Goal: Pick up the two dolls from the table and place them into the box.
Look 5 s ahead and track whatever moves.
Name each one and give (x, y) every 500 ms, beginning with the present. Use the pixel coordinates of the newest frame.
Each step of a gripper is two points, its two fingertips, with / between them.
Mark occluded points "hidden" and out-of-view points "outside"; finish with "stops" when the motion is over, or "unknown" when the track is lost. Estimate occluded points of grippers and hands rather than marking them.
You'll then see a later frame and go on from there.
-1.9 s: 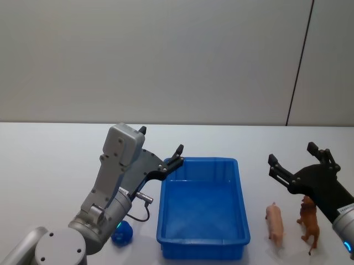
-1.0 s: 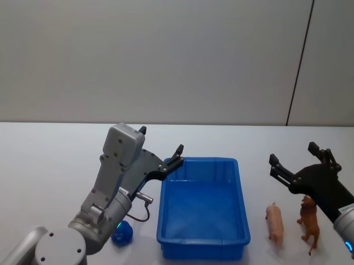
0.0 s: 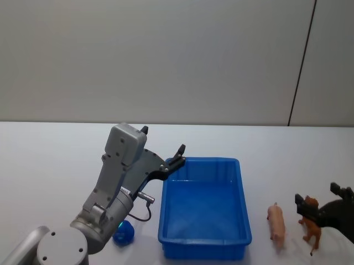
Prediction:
brown toy lion: (309, 220) (309, 220) (309, 220) (309, 220) (308, 216) (304, 193) (284, 173) (247, 172) (210, 214) (195, 230) (195, 230)
robot's right gripper: (295, 198)/(328, 186) (297, 213)/(329, 202) (292, 222)/(323, 212) (295, 225)/(318, 218) (303, 222)/(314, 219) (300, 200)/(311, 197) (278, 181)/(288, 176) (238, 182)/(247, 176) (197, 200)/(213, 186) (199, 200)/(225, 180) (230, 202)/(257, 185)

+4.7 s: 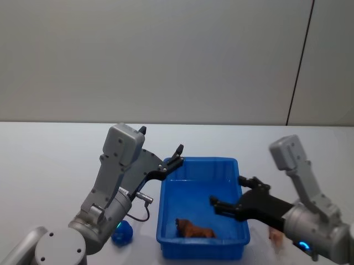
pink toy pig: (275, 224) (275, 224) (275, 224) (275, 224) (275, 221) (275, 215) (265, 204) (248, 190) (231, 175) (206, 198) (207, 197)
robot's right gripper: (212, 199)/(239, 180) (239, 206)/(266, 190) (254, 215)/(282, 200) (261, 225)/(289, 211) (262, 227)/(286, 217) (268, 223)/(280, 218) (270, 201)/(281, 197) (254, 173)/(265, 167) (227, 181)/(237, 175) (219, 189)/(240, 175) (240, 186)/(267, 168)

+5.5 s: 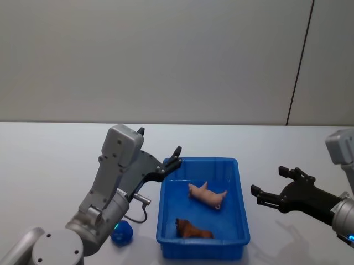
round blue toy: (122, 233) (122, 233) (122, 233) (122, 233) (122, 233) (122, 233) (126, 231) (132, 214) (144, 193) (161, 194) (178, 195)
robot's left gripper: (140, 133)/(175, 150) (125, 151)/(158, 169) (108, 184)/(141, 202) (103, 204)/(134, 221) (106, 214)/(136, 230) (114, 222)/(134, 233) (122, 226)/(131, 231) (128, 210)/(134, 214) (146, 174)/(150, 177) (173, 157)/(183, 166) (170, 148)/(193, 170)

